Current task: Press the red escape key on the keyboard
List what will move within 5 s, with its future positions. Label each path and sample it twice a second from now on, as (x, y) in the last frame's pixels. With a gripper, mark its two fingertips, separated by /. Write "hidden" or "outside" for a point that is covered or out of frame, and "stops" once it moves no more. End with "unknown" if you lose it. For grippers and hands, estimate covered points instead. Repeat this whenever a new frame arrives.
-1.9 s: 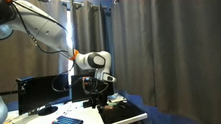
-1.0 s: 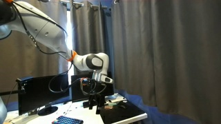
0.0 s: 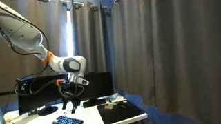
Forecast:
gripper: (74, 113)/(65, 109) (74, 113)/(65, 109) (66, 110)/(56, 109) (61, 109)/(51, 108) (61, 109)/(51, 108) (59, 109)/(49, 109) (60, 110)/(51, 110) (60, 110)/(51, 110) (63, 110)/(54, 110) (61, 112)/(57, 112) (60, 112)/(59, 112)

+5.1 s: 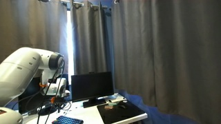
gripper: (60, 112)/(60, 112) (60, 114)/(60, 114) (61, 114)/(61, 114) (61, 114)/(61, 114) (61, 115)/(61, 115) (61, 115)/(61, 115) (61, 114)/(61, 114) (63, 111)/(63, 111) (68, 107)/(64, 106) (72, 100)/(63, 101) (68, 97)/(59, 98)

